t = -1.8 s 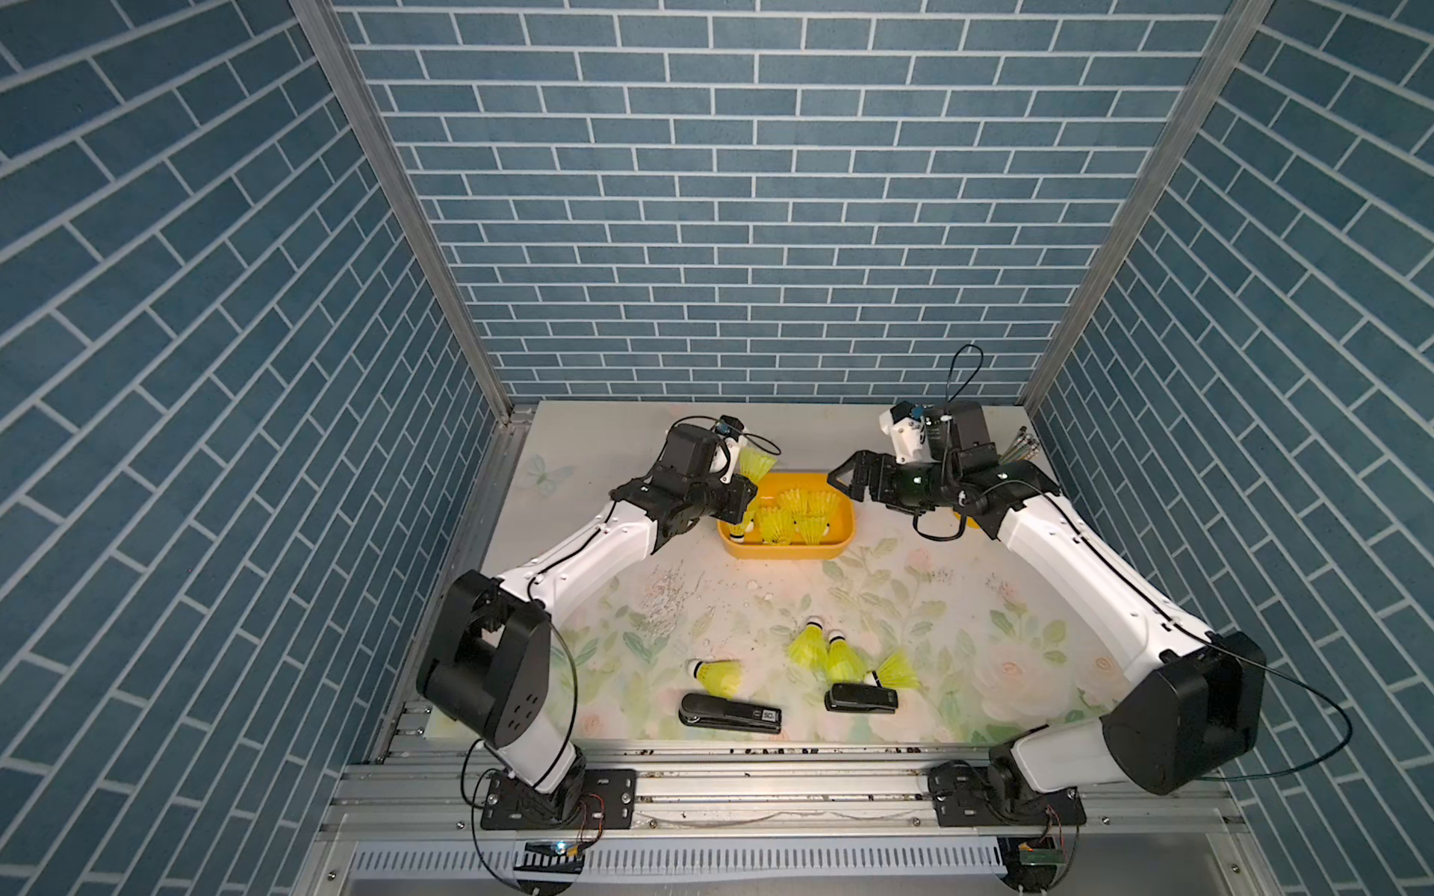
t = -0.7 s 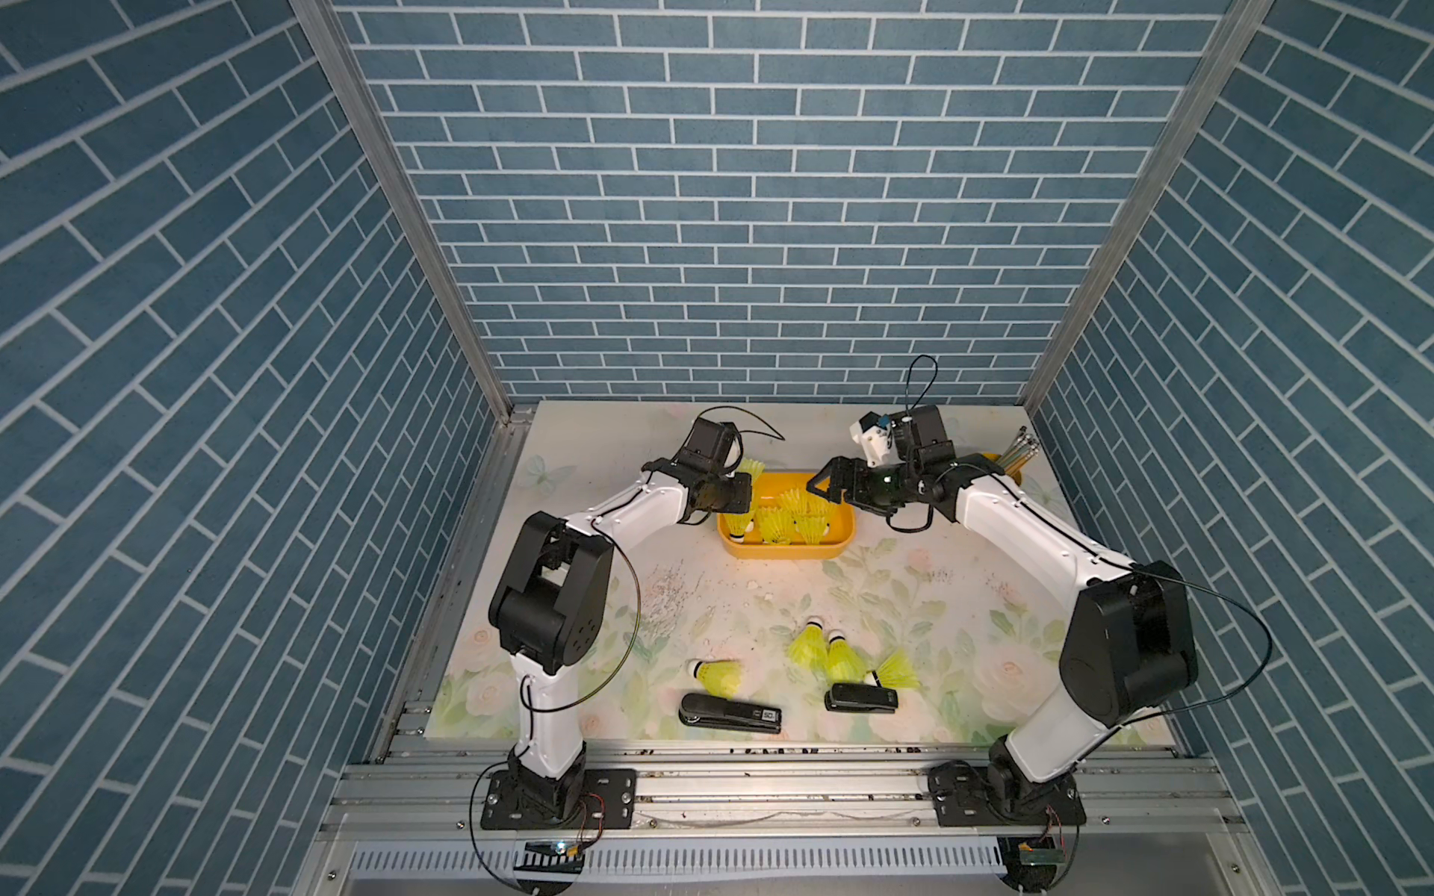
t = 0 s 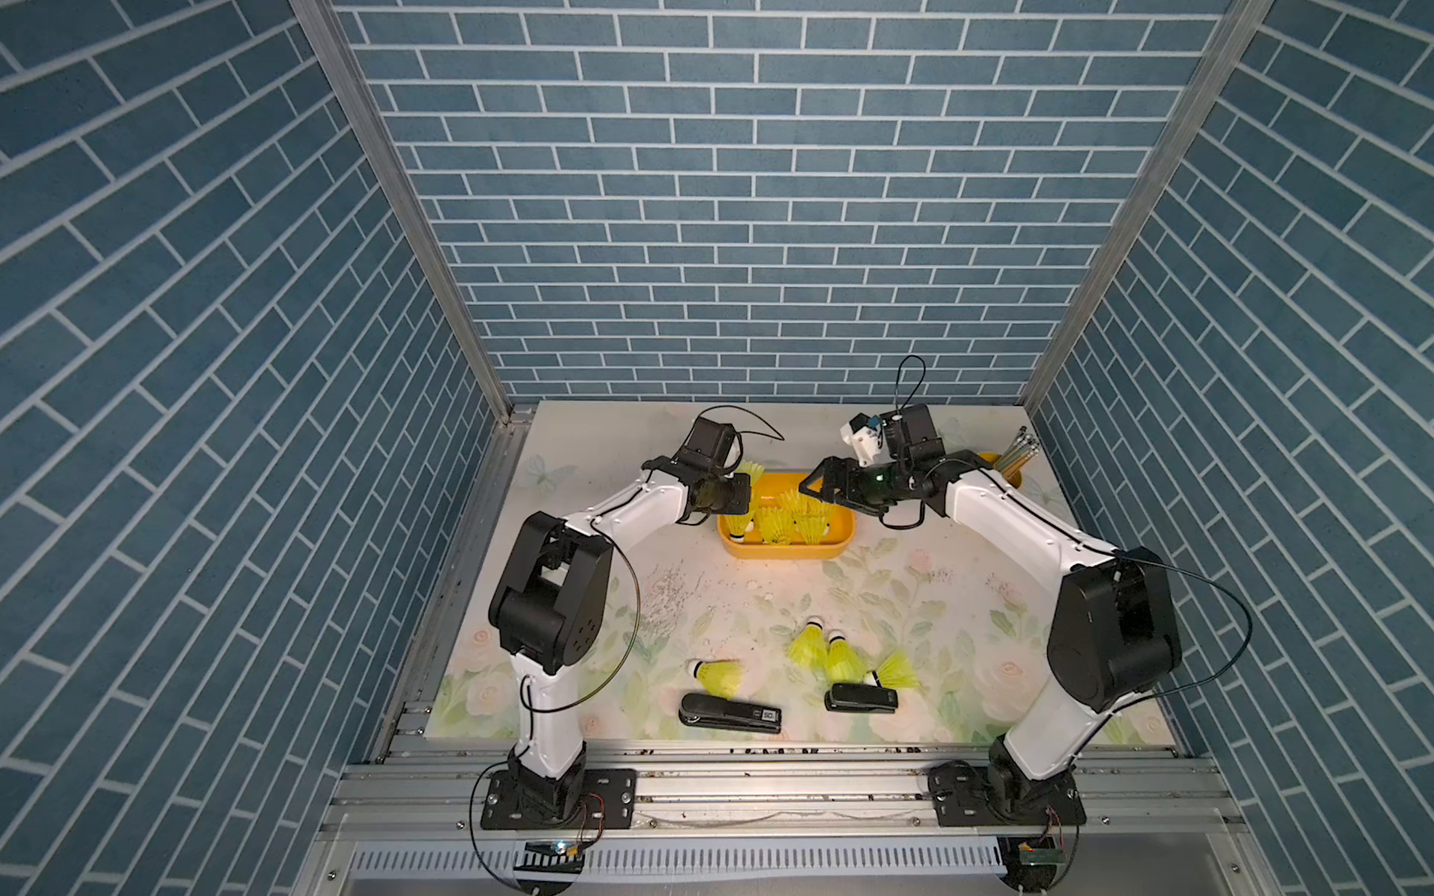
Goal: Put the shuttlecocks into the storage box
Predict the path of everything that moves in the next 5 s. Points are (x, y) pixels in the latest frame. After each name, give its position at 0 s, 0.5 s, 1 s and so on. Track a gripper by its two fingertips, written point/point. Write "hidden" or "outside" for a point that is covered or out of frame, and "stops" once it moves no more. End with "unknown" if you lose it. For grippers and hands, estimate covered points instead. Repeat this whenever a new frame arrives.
yellow shuttlecock: (748, 477) (746, 497) stops
robot's left gripper: (733, 498)/(748, 498) (727, 497)/(754, 496) (720, 491)/(749, 491) (727, 465)/(754, 466) (715, 480)/(737, 482) (703, 475)/(728, 478) (689, 474)/(732, 479) (698, 521)/(736, 531) (725, 552)/(760, 571) (719, 571)/(757, 589) (714, 566)/(753, 584)
robot's right gripper: (799, 488)/(833, 499) (799, 488)/(833, 499) (799, 488)/(833, 499) (799, 488)/(834, 498) (788, 487)/(823, 496) (782, 489)/(818, 497) (784, 507)/(819, 506) (795, 566)/(830, 558) (828, 611)/(860, 595) (829, 634)/(858, 611) (811, 647)/(838, 618)

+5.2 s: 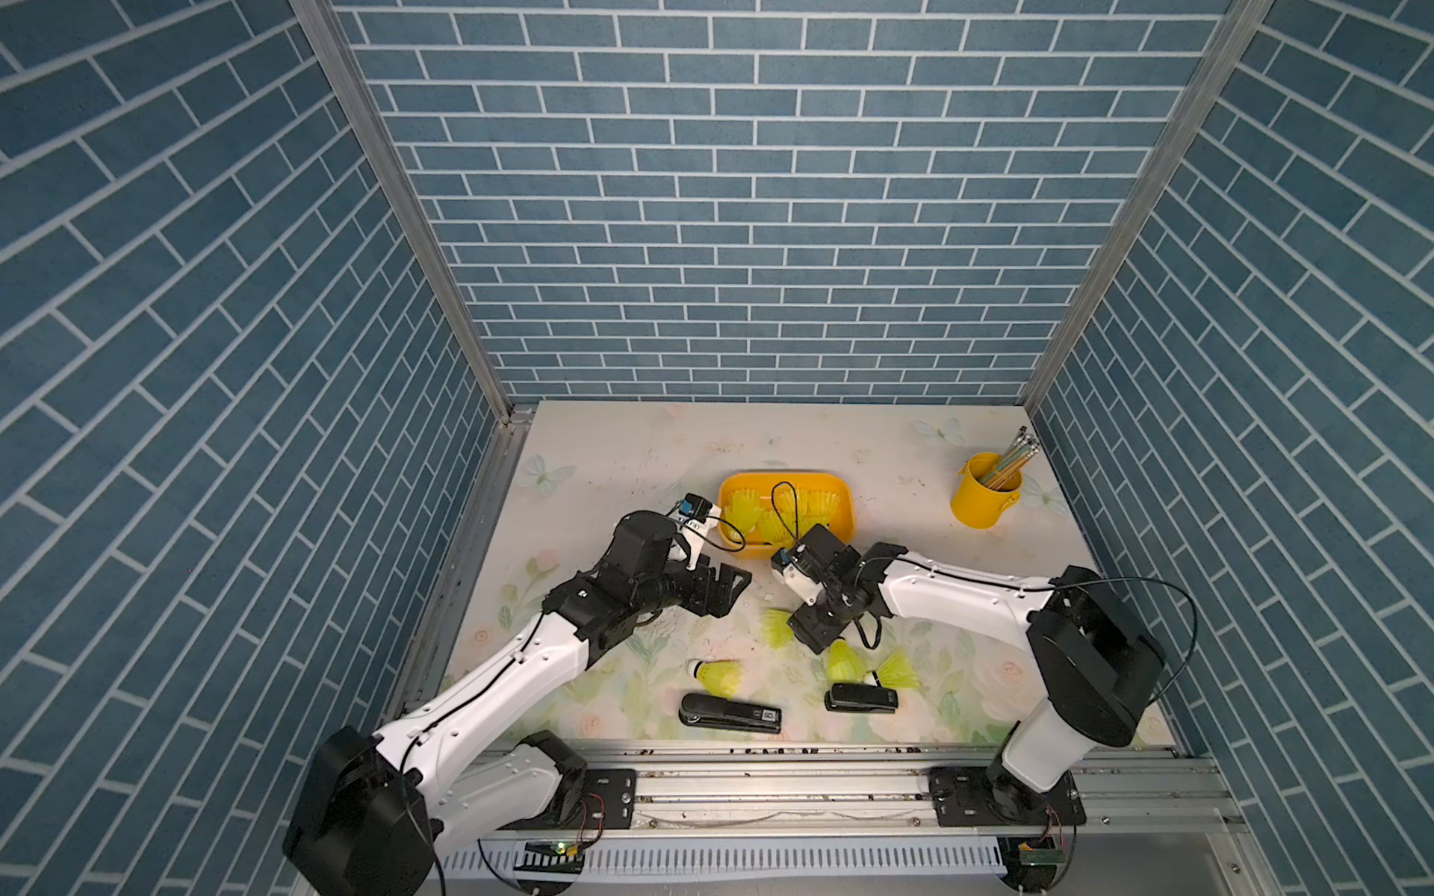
yellow shuttlecock: (782, 627) (786, 603) (789, 578) (791, 551) (828, 490) (819, 484) (813, 489) (810, 492) stops
robot's left gripper: (710, 562)/(750, 578) (708, 561)/(749, 577) (709, 562)/(749, 578) (714, 542)/(756, 553) (718, 496)/(761, 497) (727, 495)/(769, 494) (739, 486)/(780, 484) (740, 488)/(781, 485) (740, 491)/(781, 489) (736, 493)/(777, 492) (725, 512)/(763, 527)
robot's right gripper: (799, 638)/(826, 608) (787, 624)/(807, 600) (795, 621)/(804, 610) (799, 576)/(810, 567) (825, 511)/(839, 508) (813, 503)/(826, 501) (809, 502)/(822, 501) (808, 506)/(820, 504) (803, 507)/(821, 504) (810, 491)/(831, 489) (805, 529)/(842, 521)

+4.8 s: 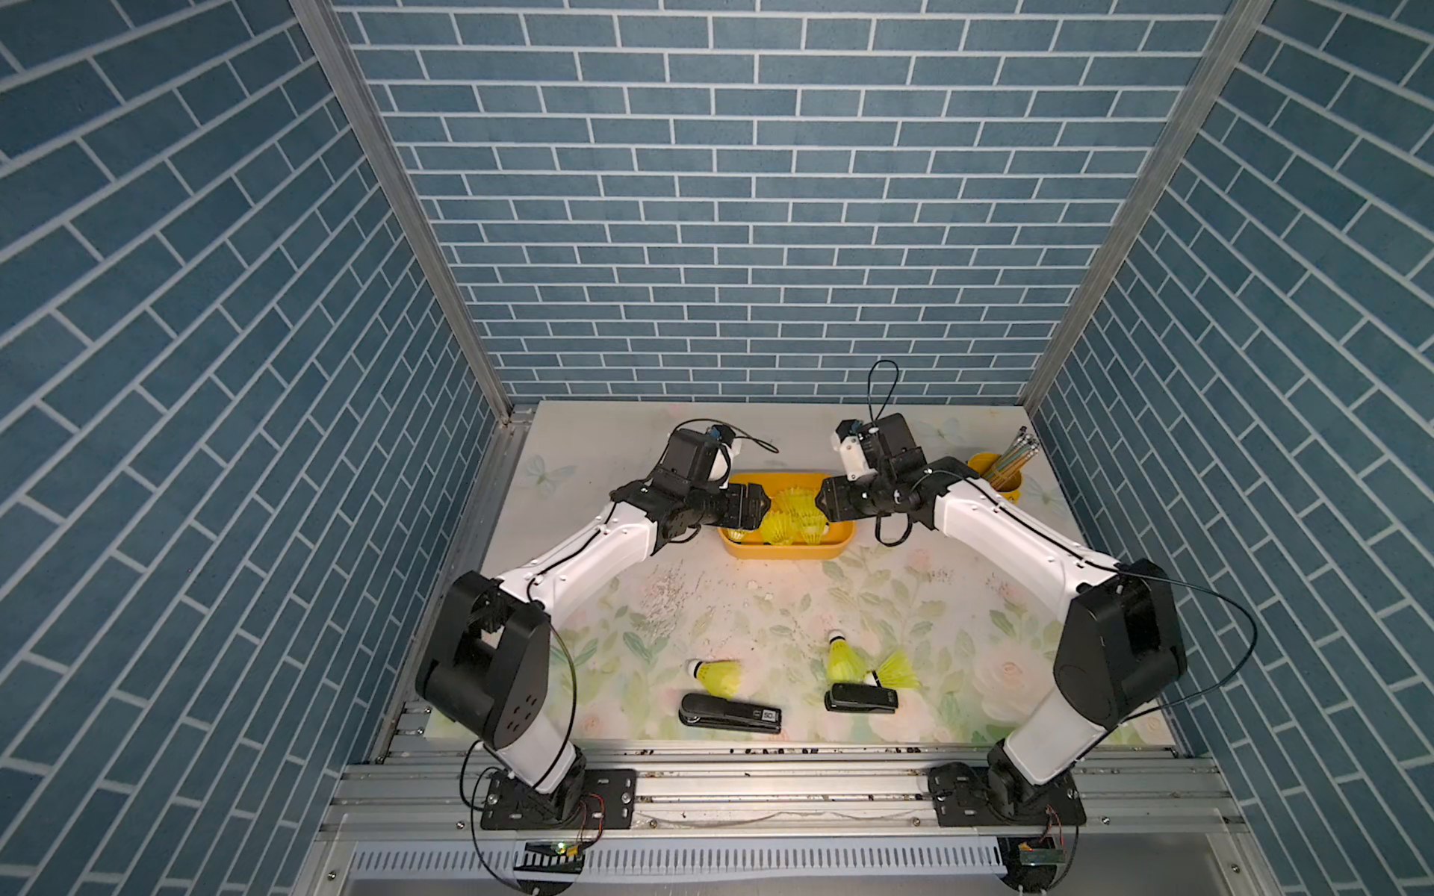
yellow shuttlecock: (717, 674) (717, 674) (717, 674) (717, 674) (717, 674) (717, 674) (721, 665) (724, 652) (725, 647) (726, 643) (741, 535)
robot's left gripper: (728, 499)/(769, 504) (720, 546)/(750, 578) (695, 572)/(716, 614) (686, 614)/(700, 664) (679, 614)/(690, 665) (689, 628)/(697, 677) (694, 636)/(703, 681) (699, 638)/(708, 669) (702, 641)/(710, 664) (704, 642)/(711, 657) (717, 544)/(729, 555)
robot's right gripper: (815, 503)/(841, 499) (798, 575)/(844, 561) (805, 617)/(844, 606) (793, 619)/(826, 610) (792, 628)/(822, 621) (790, 627)/(820, 619) (789, 626)/(820, 619) (789, 627)/(819, 620) (789, 628)/(819, 621) (788, 628)/(818, 622) (809, 550)/(843, 552)

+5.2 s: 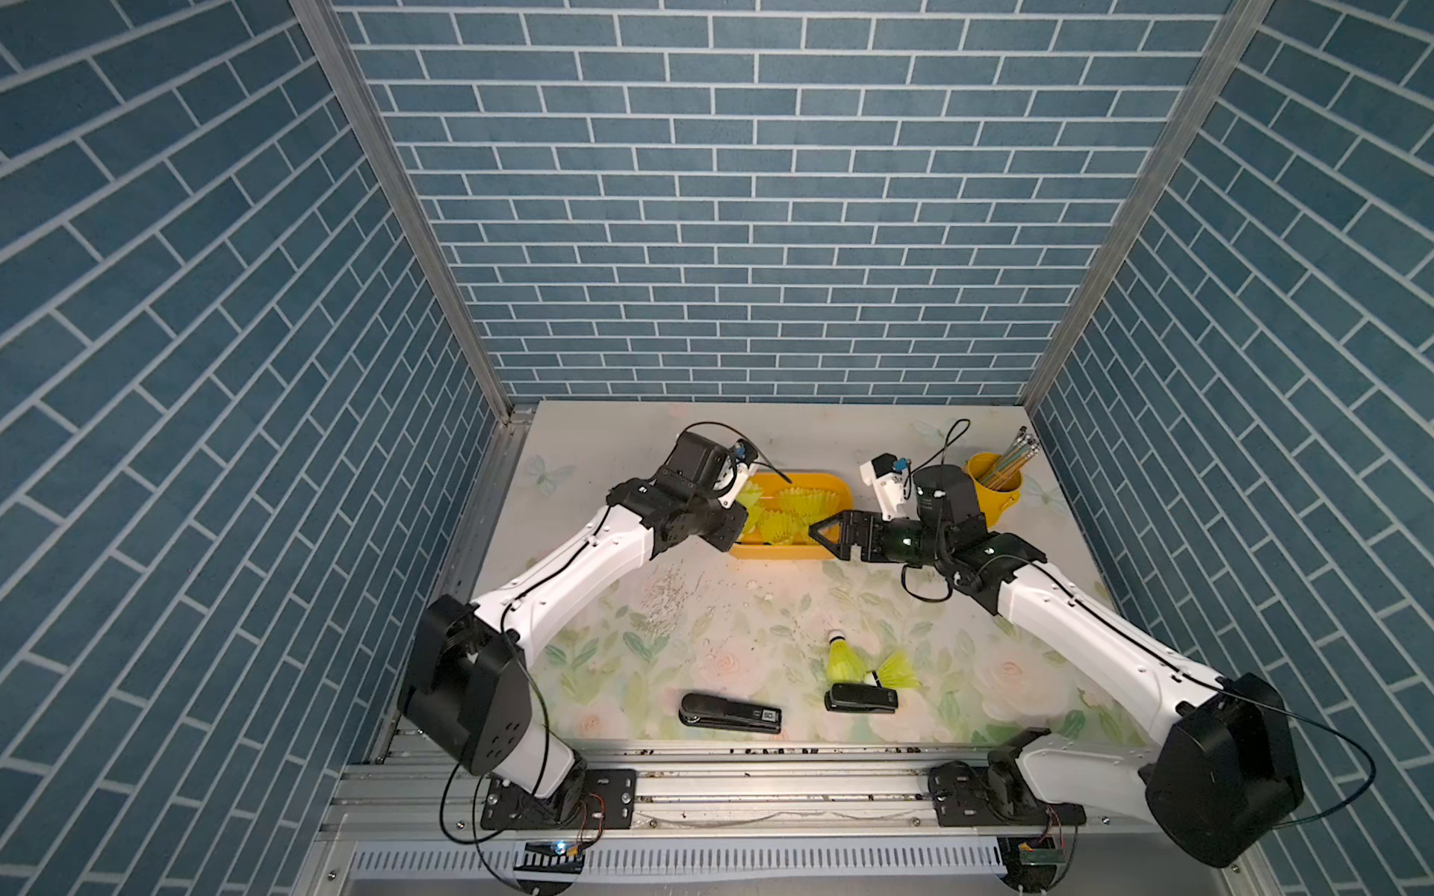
yellow shuttlecock: (746, 500) (773, 464) (773, 468) (769, 473) (767, 483) (766, 491) stops
robot's left gripper: (730, 513)/(743, 522) (768, 479)/(782, 483) (775, 478)/(789, 479) (767, 478)/(781, 478) (763, 489)/(777, 489) (758, 489)/(780, 490) (753, 487)/(777, 488) (753, 464)/(774, 465) (744, 474)/(768, 476) (721, 454)/(768, 460) (754, 503)/(788, 531)
robot's right gripper: (811, 530)/(847, 533) (812, 521)/(851, 527) (815, 500)/(855, 510) (814, 493)/(854, 504) (811, 492)/(851, 503) (808, 481)/(848, 492) (809, 481)/(848, 492) (809, 481)/(848, 492) (809, 482)/(847, 494) (822, 487)/(862, 496) (835, 573)/(877, 592)

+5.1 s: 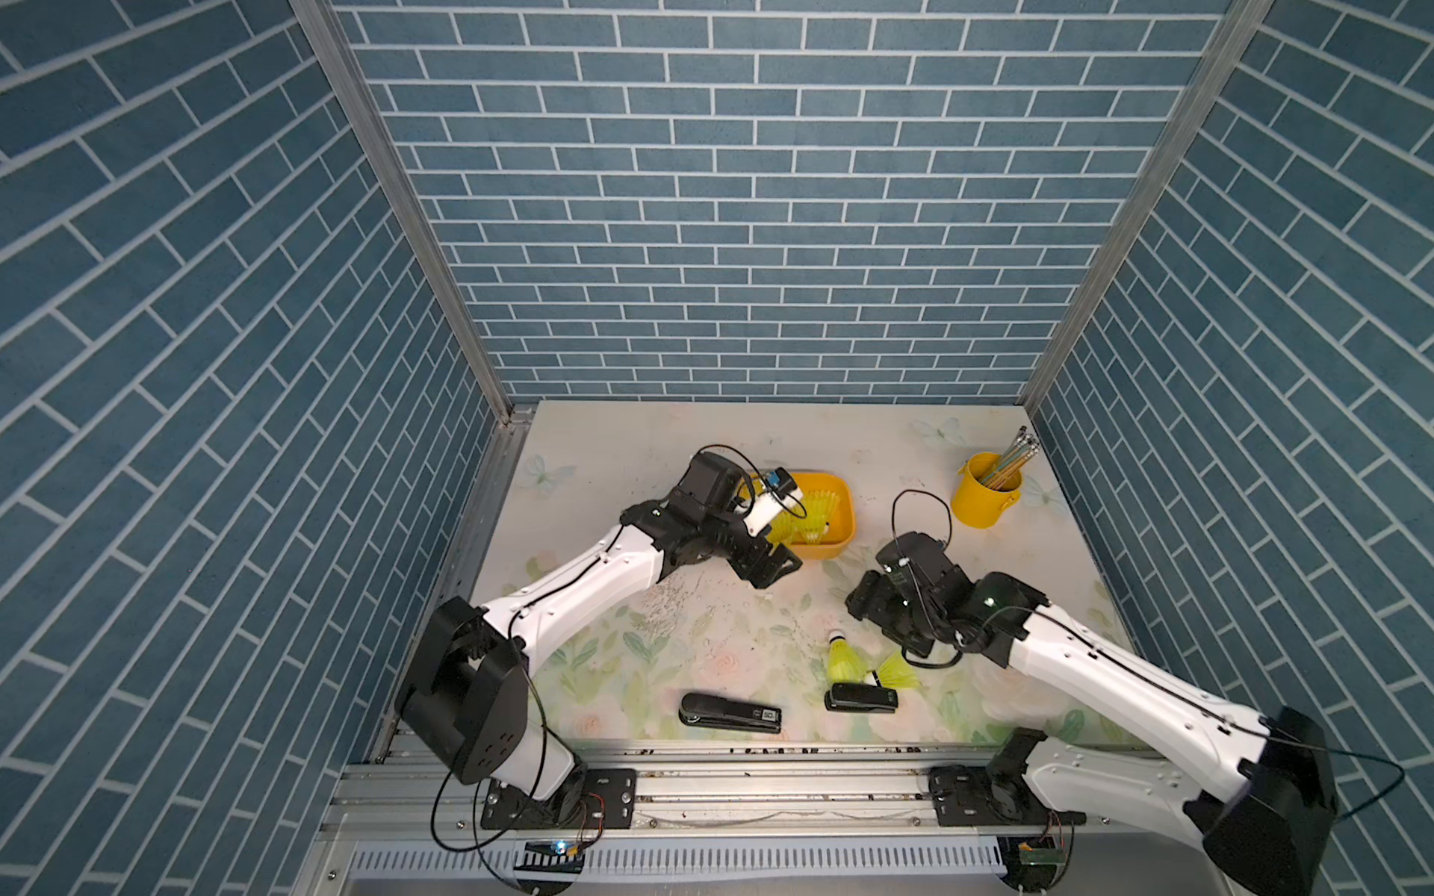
yellow shuttlecock: (892, 672) (892, 672) (892, 672) (890, 671) (885, 665) hidden hidden hidden hidden hidden (822, 486)
robot's left gripper: (771, 531)/(799, 565) (792, 583)/(811, 628) (796, 592)/(814, 639) (796, 599)/(813, 645) (796, 597)/(814, 642) (794, 598)/(813, 642) (794, 604)/(814, 645) (801, 604)/(821, 645) (800, 603)/(821, 645) (777, 530)/(817, 560) (729, 493)/(776, 498)
robot's right gripper: (849, 600)/(890, 626) (876, 624)/(908, 667) (881, 660)/(912, 705) (874, 654)/(902, 694) (862, 647)/(889, 681) (868, 648)/(884, 666) (882, 623)/(906, 647) (877, 633)/(897, 653) (882, 636)/(894, 647) (869, 539)/(881, 547) (820, 506)/(834, 509)

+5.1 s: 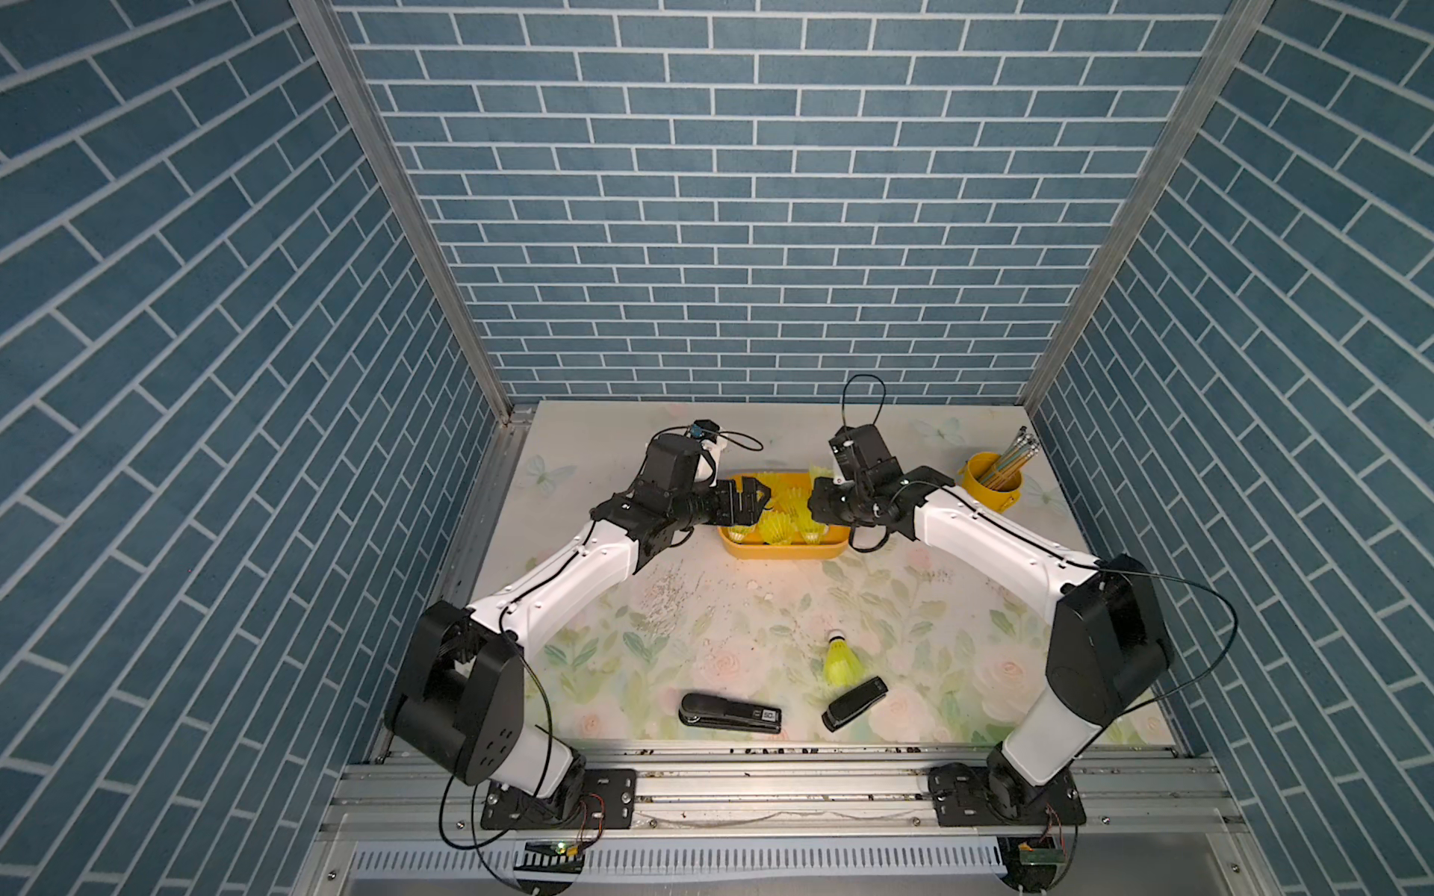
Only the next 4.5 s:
yellow shuttlecock: (822, 486) (778, 506) stops
robot's left gripper: (721, 491)/(769, 493) (702, 496)/(748, 491) (703, 498)/(749, 494) (703, 502)/(749, 498) (703, 502)/(749, 497) (702, 507)/(748, 501) (698, 513)/(745, 507) (702, 514)/(749, 521) (770, 557)/(797, 602) (793, 609)/(804, 663)
robot's right gripper: (808, 504)/(822, 506) (771, 524)/(784, 523) (770, 517)/(783, 516) (773, 523)/(788, 522) (777, 519)/(799, 517) (778, 519)/(801, 517) (777, 510)/(803, 508) (788, 513)/(828, 511) (855, 577)/(912, 582) (879, 616)/(935, 630)

